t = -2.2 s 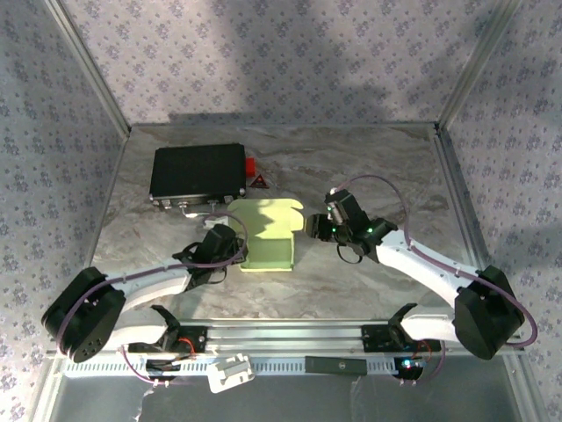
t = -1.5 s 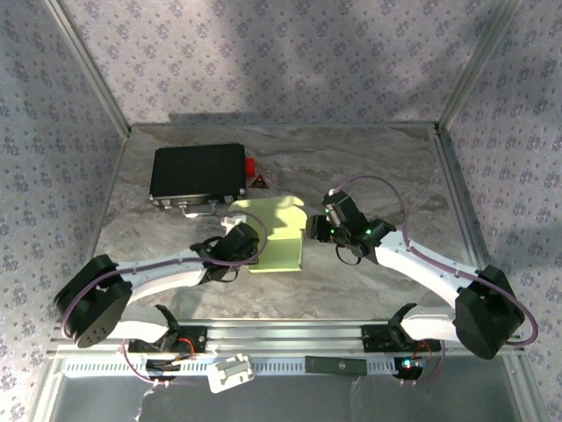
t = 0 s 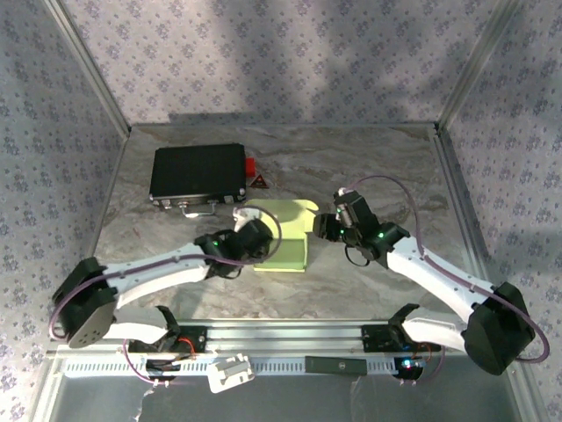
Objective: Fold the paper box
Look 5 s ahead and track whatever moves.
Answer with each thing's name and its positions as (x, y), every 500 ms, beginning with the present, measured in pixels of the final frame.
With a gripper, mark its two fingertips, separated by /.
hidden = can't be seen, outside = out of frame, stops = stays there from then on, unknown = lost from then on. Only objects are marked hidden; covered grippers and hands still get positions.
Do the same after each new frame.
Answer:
light green paper box: (281, 235) (281, 235) (281, 235) (281, 236) (282, 237) (281, 236) (278, 234) (275, 228) (276, 225) (279, 223) (284, 230)
robot's left gripper: (244, 239)/(262, 241) (233, 212)/(247, 217) (242, 215)/(253, 221) (245, 220)/(253, 224) (247, 221)/(251, 223) (247, 220)/(249, 221) (245, 216)/(249, 218) (246, 214)/(248, 214) (248, 210)/(248, 210) (252, 214)/(253, 214) (257, 224)/(257, 224)
robot's right gripper: (317, 223)/(332, 224) (310, 217)/(326, 213) (309, 218)/(321, 213) (308, 217)/(313, 215) (308, 220)/(314, 217) (310, 221)/(317, 218) (310, 218)/(313, 217) (305, 214)/(305, 214) (301, 203)/(301, 203) (304, 209)/(304, 209) (308, 216)/(309, 216)

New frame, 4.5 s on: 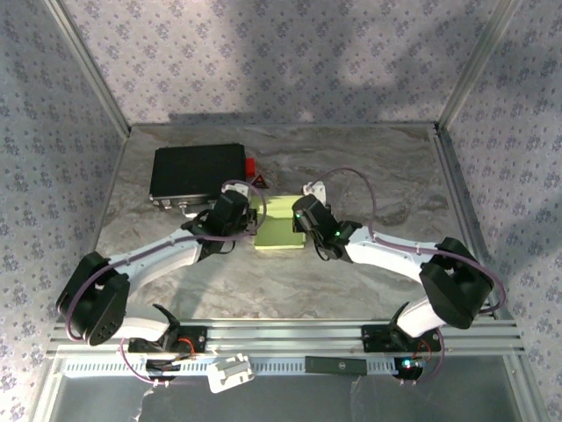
light green paper box: (279, 223) (284, 230) (284, 235) (282, 239) (282, 236) (283, 232) (284, 227) (280, 224) stops
robot's left gripper: (252, 214)/(252, 214) (257, 224)/(257, 224) (257, 230)/(257, 230) (257, 235)/(257, 235) (259, 236)/(259, 236) (258, 237)/(258, 237) (251, 243)/(252, 243) (247, 234)/(248, 234) (248, 222)/(248, 222) (251, 217)/(251, 217) (252, 214)/(252, 214)
robot's right gripper: (304, 208)/(304, 208) (308, 216)/(309, 215) (308, 221)/(308, 221) (310, 229)/(310, 229) (312, 231)/(312, 231) (311, 236)/(316, 236) (301, 241)/(315, 240) (333, 207)/(346, 211) (316, 185)/(327, 194) (304, 193)/(314, 202) (302, 201)/(310, 209)

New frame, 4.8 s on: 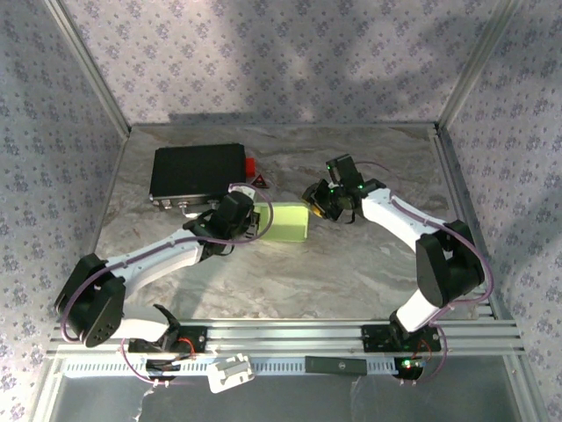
light green paper box: (282, 222) (282, 221) (280, 218) (278, 222) (278, 219) (277, 220) (278, 222) (281, 216) (284, 209) stops
robot's right gripper: (304, 200)/(312, 208) (300, 199)/(307, 207) (300, 202)/(306, 208) (299, 202)/(304, 207) (298, 200)/(303, 206) (297, 200)/(303, 209) (297, 203)/(305, 215) (300, 204)/(308, 217) (319, 195)/(327, 213) (320, 162)/(327, 177) (305, 177)/(312, 192)

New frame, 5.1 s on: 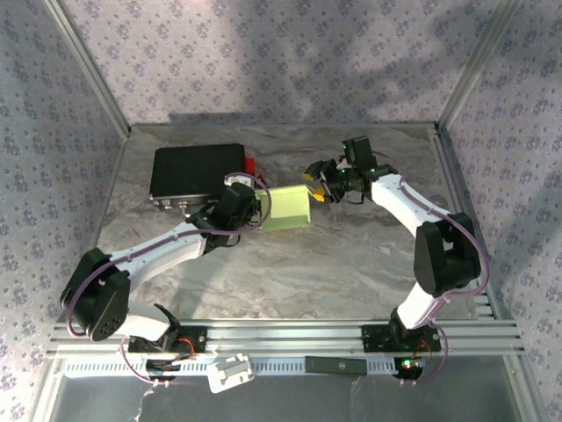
light green paper box: (284, 208) (282, 210) (283, 214) (286, 219) (287, 220) (287, 220) (288, 221) (292, 221) (295, 221) stops
robot's left gripper: (254, 205)/(254, 205) (255, 205)/(255, 205) (259, 209)/(259, 209) (260, 217)/(260, 217) (264, 225)/(267, 225) (256, 232)/(269, 232) (232, 220)/(252, 215) (246, 215)/(262, 212) (251, 219)/(266, 218) (254, 206)/(271, 205) (259, 222)/(275, 221)
robot's right gripper: (304, 178)/(312, 192) (298, 185)/(305, 197) (300, 193)/(306, 202) (301, 199)/(307, 206) (306, 208)/(312, 214) (306, 213)/(312, 219) (309, 215)/(315, 220) (311, 217)/(318, 221) (314, 218)/(321, 222) (314, 215)/(324, 219) (313, 221)/(325, 226)

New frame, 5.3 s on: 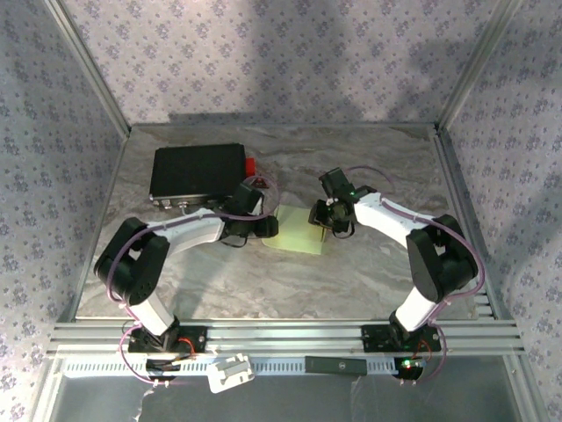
light green paper box: (297, 230) (298, 232) (298, 233) (297, 234) (295, 233) (294, 230) (300, 213) (296, 215) (288, 221) (286, 224) (271, 237)
robot's left gripper: (260, 230)/(275, 229) (255, 225)/(270, 224) (261, 226)/(275, 225) (265, 228)/(276, 227) (267, 227)/(274, 226) (262, 227)/(272, 226) (237, 212)/(260, 203) (258, 231)/(264, 203) (272, 230)/(274, 209) (266, 230)/(267, 218) (246, 239)/(248, 226)
robot's right gripper: (314, 222)/(325, 226) (315, 225)/(325, 227) (316, 225)/(323, 226) (317, 223)/(333, 227) (307, 227)/(320, 235) (304, 225)/(312, 233) (314, 206)/(318, 217) (313, 210)/(315, 223) (304, 217)/(306, 230) (302, 216)/(308, 238) (313, 205)/(326, 221)

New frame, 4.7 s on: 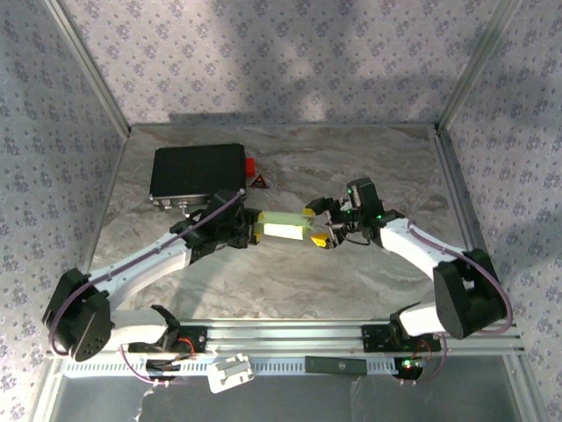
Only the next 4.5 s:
light green paper box: (284, 225) (263, 245) (250, 251) (244, 246) stops
robot's left gripper: (260, 231)/(261, 219) (236, 249)/(239, 237) (225, 257)/(227, 245) (221, 255)/(222, 241) (220, 254)/(221, 239) stops
robot's right gripper: (304, 214)/(312, 236) (309, 221)/(326, 230) (284, 244)/(305, 244) (269, 237)/(283, 230) (268, 235)/(279, 228) (269, 233)/(273, 230) stops

